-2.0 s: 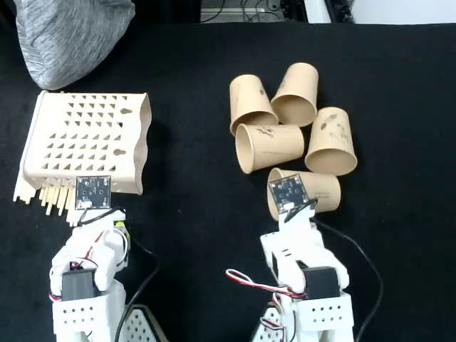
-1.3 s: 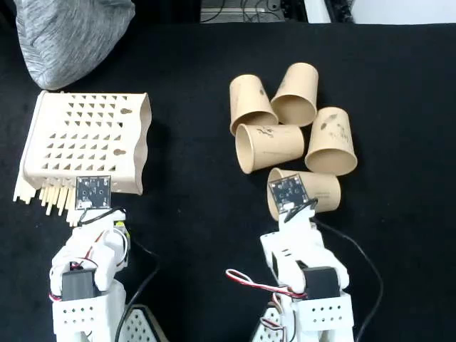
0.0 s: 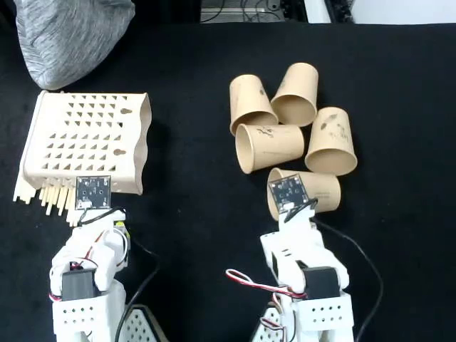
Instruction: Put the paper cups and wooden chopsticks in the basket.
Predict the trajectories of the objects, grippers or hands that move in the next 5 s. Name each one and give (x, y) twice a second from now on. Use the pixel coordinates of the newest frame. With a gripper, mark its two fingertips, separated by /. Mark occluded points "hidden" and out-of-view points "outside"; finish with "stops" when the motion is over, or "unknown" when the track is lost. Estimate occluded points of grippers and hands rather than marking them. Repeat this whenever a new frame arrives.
beige plastic basket: (87, 143) (87, 143) (87, 143) (87, 143) (87, 142) (87, 142) (87, 142) (86, 145) (86, 151) (77, 148) (88, 141)
left gripper: (108, 222)/(119, 222) (108, 222)/(119, 222) (108, 222)/(119, 222) (101, 206)/(112, 204) (97, 188)/(110, 186) (107, 167)/(123, 166) (116, 145)/(137, 146) (123, 152)/(146, 156) (130, 177)/(152, 185) (112, 186)/(137, 191) (103, 184)/(112, 182)

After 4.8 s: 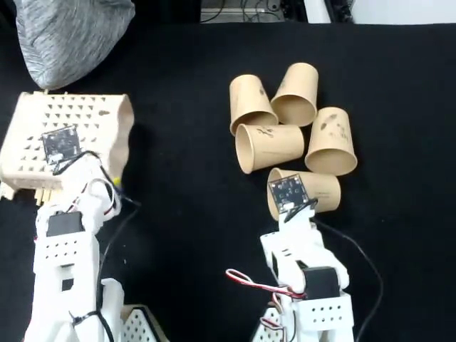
beige plastic basket: (67, 142) (120, 140) (151, 149) (178, 147) (188, 115) (195, 105) stops
wooden chopsticks: (44, 152) (63, 162) (75, 165) (84, 167) stops
left gripper: (107, 182)/(116, 180) (98, 188)/(106, 186) (105, 155)/(113, 153) (113, 115)/(122, 113) (130, 72)/(138, 69) (137, 67)/(157, 71) (121, 88)/(157, 101) (85, 139)/(119, 147) (74, 184)/(102, 186) (83, 195)/(107, 195) (85, 197)/(108, 198)
right gripper: (286, 218)/(296, 215) (286, 218)/(296, 215) (286, 218)/(296, 215) (286, 218)/(296, 215) (286, 218)/(296, 215) (286, 218)/(296, 215) (287, 215)/(298, 209) (289, 209)/(303, 195) (280, 193)/(298, 166) (271, 177)/(294, 141) (270, 172)/(289, 133)

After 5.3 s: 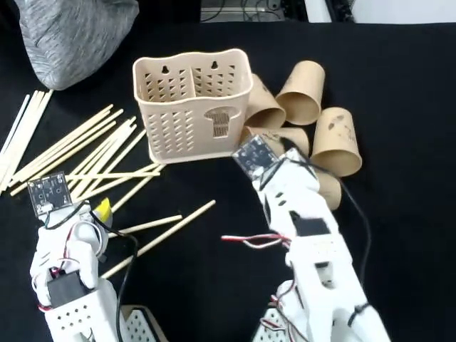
brown paper cup: (303, 193) (304, 193) (306, 192) (304, 197) (241, 125) (191, 36) (204, 58) (216, 81) stops
right gripper: (272, 175)/(282, 138) (281, 184)/(305, 153) (286, 191)/(298, 175) (295, 200)/(302, 192) (259, 108)/(266, 99) (212, 14)/(217, 6) (222, 38)/(229, 30) (233, 61)/(241, 55) (249, 101)/(266, 85) (252, 165)/(274, 145) (256, 151)/(264, 140)

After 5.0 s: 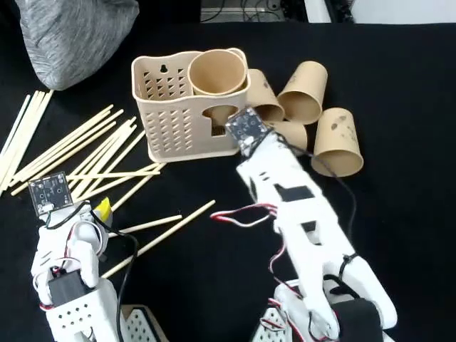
brown paper cup: (273, 145) (263, 137) (254, 129) (243, 117) (228, 92) (213, 68) (215, 75) stops
brown paper cup: (258, 100) (255, 100) (252, 99) stops
right gripper: (256, 151)/(264, 140) (263, 141)/(270, 130) (269, 131)/(276, 119) (270, 117)/(277, 106) (252, 90)/(260, 81) (234, 62)/(242, 56) (229, 57)/(243, 49) (260, 79)/(281, 58) (313, 139)/(334, 115) (336, 163)/(349, 147) (338, 169)/(348, 156)

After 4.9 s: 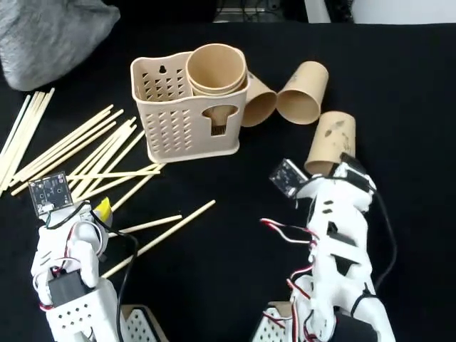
brown paper cup: (332, 147) (344, 161) (306, 126) (269, 91) (222, 42) (226, 68) (223, 64) (210, 55) (206, 60) (216, 72) (216, 72)
right gripper: (333, 167)/(343, 153) (355, 178)/(364, 170) (323, 133)/(332, 123) (291, 87)/(299, 76) (243, 36)/(251, 28) (241, 57)/(249, 49) (230, 51)/(238, 43) (225, 48)/(234, 41) (224, 48)/(237, 39) (243, 58)/(261, 45) (293, 82)/(307, 63)

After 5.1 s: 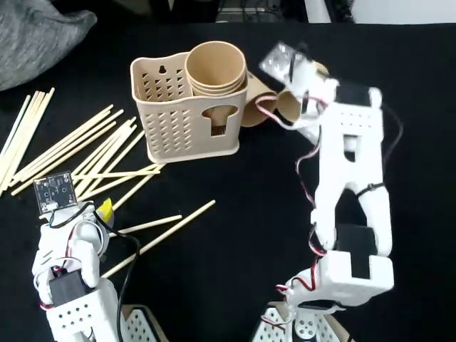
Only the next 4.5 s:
brown paper cup: (303, 93) (303, 93) (303, 93) (304, 94) (310, 98) (316, 96) (261, 76) (224, 60) (225, 50) (199, 49)
right gripper: (303, 87)/(316, 67) (312, 102)/(329, 87) (314, 109)/(334, 97) (313, 106)/(330, 94) (320, 104)/(329, 95) (333, 102)/(342, 93) (283, 76)/(292, 65) (247, 61)/(255, 49) (247, 57)/(255, 49) (211, 49)/(221, 42)

